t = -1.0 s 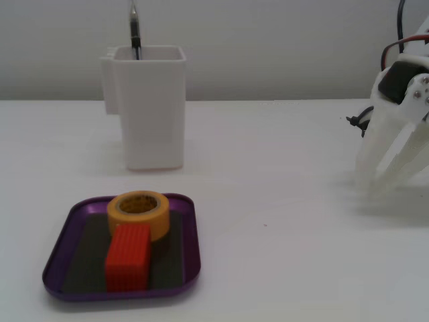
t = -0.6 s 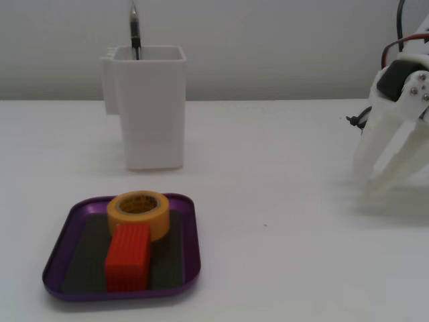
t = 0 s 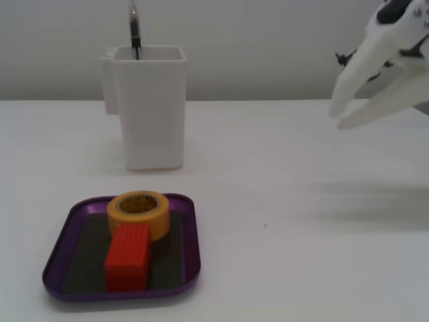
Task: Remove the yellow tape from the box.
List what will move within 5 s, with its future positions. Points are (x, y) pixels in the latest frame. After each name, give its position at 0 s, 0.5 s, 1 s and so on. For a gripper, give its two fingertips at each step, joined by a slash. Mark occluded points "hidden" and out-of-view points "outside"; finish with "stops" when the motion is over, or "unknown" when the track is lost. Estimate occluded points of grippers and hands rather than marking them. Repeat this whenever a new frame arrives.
yellow tape roll: (138, 216) (138, 216) (138, 216) (138, 216) (138, 216) (138, 216) (138, 216) (138, 216) (145, 215) (144, 170) (147, 120)
white robot gripper: (333, 116)/(339, 127) (239, 115)/(280, 131) (176, 185)/(222, 193) (160, 192)/(205, 200) (144, 199)/(188, 206) (141, 201)/(185, 208) (142, 202)/(185, 209) (143, 203)/(186, 210) (153, 215)/(186, 223) (158, 171)/(180, 181) (160, 118)/(187, 128)

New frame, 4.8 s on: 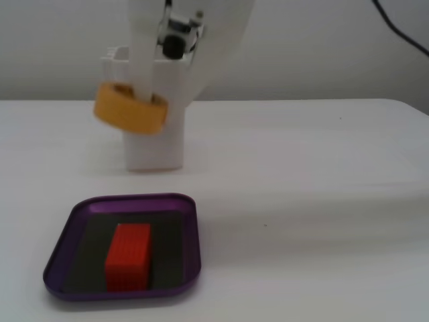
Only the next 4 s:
yellow tape roll: (131, 108) (172, 139) (212, 169) (253, 200) stops
white robot gripper: (145, 107)/(170, 117) (182, 135)/(213, 144) (219, 163)/(255, 172) (257, 191)/(298, 200) (282, 61)/(327, 102) (296, 140)/(333, 174) (326, 164)/(334, 175) stops

